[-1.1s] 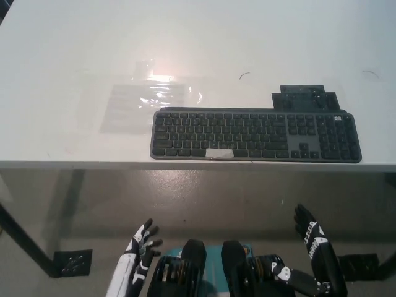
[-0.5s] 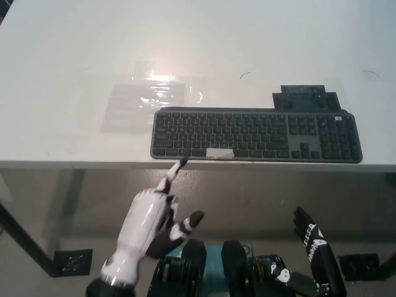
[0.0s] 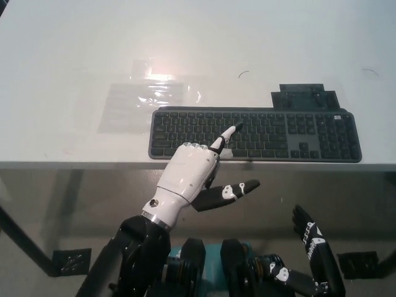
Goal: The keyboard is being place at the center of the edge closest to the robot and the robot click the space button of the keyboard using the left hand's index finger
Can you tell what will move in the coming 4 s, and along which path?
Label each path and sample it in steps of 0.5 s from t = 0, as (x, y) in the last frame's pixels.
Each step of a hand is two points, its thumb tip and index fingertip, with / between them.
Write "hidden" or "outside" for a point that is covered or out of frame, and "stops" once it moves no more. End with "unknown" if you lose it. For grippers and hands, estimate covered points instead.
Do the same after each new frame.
left robot hand: (258, 183)/(241, 124) (251, 182)/(232, 132) (246, 185)/(225, 142) (247, 187)/(226, 147) (252, 197)/(232, 153) (257, 225)/(240, 168) (245, 222)/(231, 142) (183, 269)/(181, 207) (149, 274)/(152, 237)
right robot hand: (260, 262)/(298, 206) (260, 260)/(297, 204) (260, 260)/(297, 203) (260, 257)/(296, 201) (259, 253)/(296, 198) (260, 254)/(296, 199) (260, 257)/(296, 201) (258, 262)/(294, 205) (255, 265)/(290, 208)

